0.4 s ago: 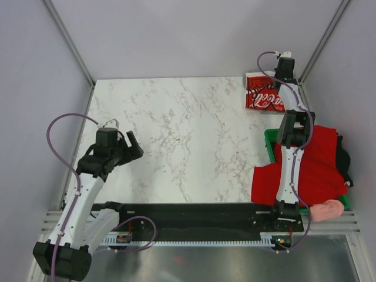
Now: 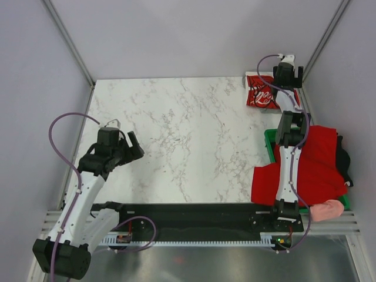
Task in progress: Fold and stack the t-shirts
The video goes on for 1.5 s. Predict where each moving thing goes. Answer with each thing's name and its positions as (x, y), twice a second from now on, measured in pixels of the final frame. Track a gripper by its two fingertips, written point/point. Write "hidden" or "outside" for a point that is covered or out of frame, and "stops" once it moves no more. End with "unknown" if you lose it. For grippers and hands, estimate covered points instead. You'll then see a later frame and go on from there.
robot's left gripper: (126, 158)/(142, 152) (125, 158)/(143, 151) (121, 155)/(139, 148) (118, 154)/(137, 147)
robot's right gripper: (285, 79)/(301, 80) (314, 42)/(335, 52) (244, 93)/(263, 98) (222, 144)/(239, 147)

